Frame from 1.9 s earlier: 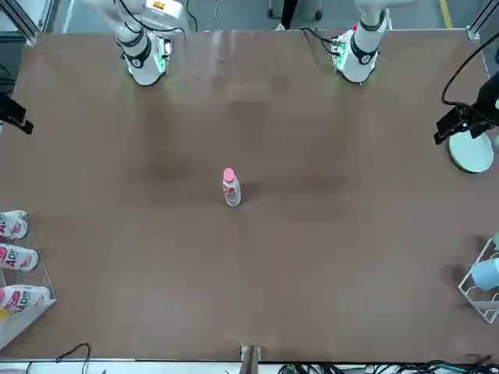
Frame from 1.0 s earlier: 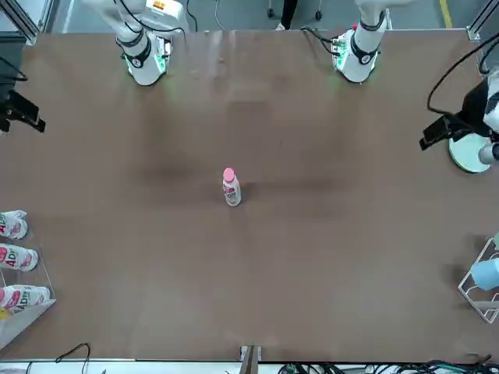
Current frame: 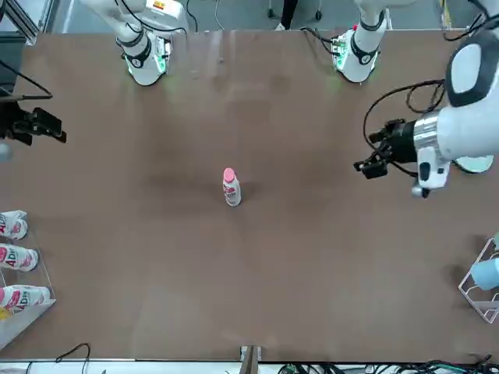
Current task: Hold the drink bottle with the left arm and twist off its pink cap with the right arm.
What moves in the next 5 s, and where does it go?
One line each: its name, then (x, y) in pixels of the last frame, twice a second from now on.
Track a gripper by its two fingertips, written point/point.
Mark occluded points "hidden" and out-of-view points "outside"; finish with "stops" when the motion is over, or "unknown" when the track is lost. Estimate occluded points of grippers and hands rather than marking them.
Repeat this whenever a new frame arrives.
left gripper: (65, 143)/(66, 134) (53, 145)/(55, 137) (51, 147)/(52, 139) (54, 150)/(56, 142) (57, 153)/(58, 144) (59, 155)/(61, 146) (61, 156)/(62, 147) (62, 154)/(63, 146) (63, 153)/(64, 145) (63, 153)/(65, 145) (68, 155)/(69, 146)
right gripper: (355, 166)/(370, 138) (315, 186)/(324, 156) (291, 204)/(296, 174) (274, 205)/(277, 176) (262, 201)/(263, 173) (256, 200)/(256, 173) (251, 200)/(252, 174) (248, 200)/(249, 173) (245, 199)/(247, 172) (242, 200)/(245, 173) (238, 201)/(242, 174)

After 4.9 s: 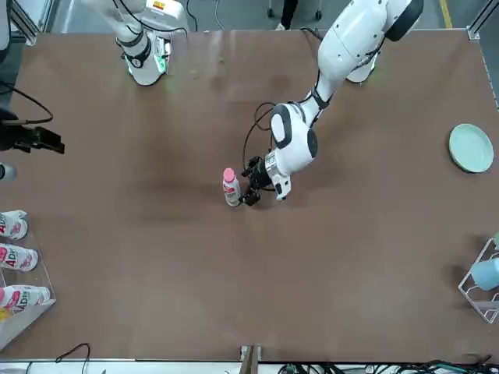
left gripper: (63, 153)/(65, 145) (89, 160)/(88, 148) (125, 179)/(124, 168) (161, 190)/(160, 179) (192, 188)/(192, 176) (208, 184)/(210, 172) (225, 181)/(227, 168) (231, 180)/(235, 168) (231, 182)/(235, 170) (230, 184)/(234, 173) (229, 184)/(232, 174)
right gripper: (239, 200)/(242, 174) (236, 202)/(241, 176) (233, 204)/(237, 179) (230, 205)/(234, 182) (228, 205)/(232, 184) (228, 204)/(231, 186) (228, 204)/(231, 189) stops

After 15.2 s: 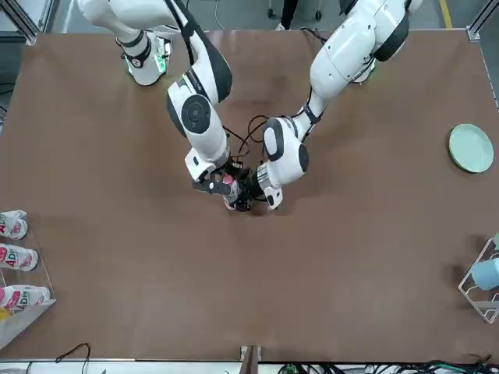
left gripper: (227, 184)/(231, 175) (229, 183)/(229, 173) (231, 181)/(227, 172) (233, 179)/(226, 171) (233, 178)/(225, 171) (234, 178)/(225, 172) (234, 178)/(225, 172) (234, 178)/(225, 172) (234, 178)/(225, 172) (234, 177)/(225, 171) (226, 178)/(218, 172)

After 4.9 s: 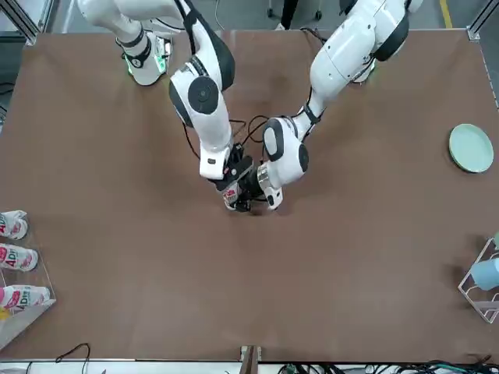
pink bottle cap: (228, 171) (197, 190) (170, 207) (156, 223) (159, 231) stops
left gripper: (232, 174)/(224, 168) (202, 193)/(194, 186) (174, 211)/(168, 203) (160, 227)/(155, 218) (162, 235)/(158, 226) (165, 235)/(161, 227) (148, 220)/(146, 208) (118, 205)/(117, 193) (85, 183)/(85, 172) (56, 156)/(57, 146) (26, 129)/(29, 121)
right gripper: (229, 205)/(232, 192) (229, 205)/(232, 192) (229, 205)/(232, 192) (229, 205)/(232, 192) (229, 206)/(232, 190) (229, 206)/(232, 189) (230, 210)/(233, 186) (230, 213)/(235, 186) (239, 218)/(245, 194) (252, 226)/(260, 206) (265, 235)/(275, 217)

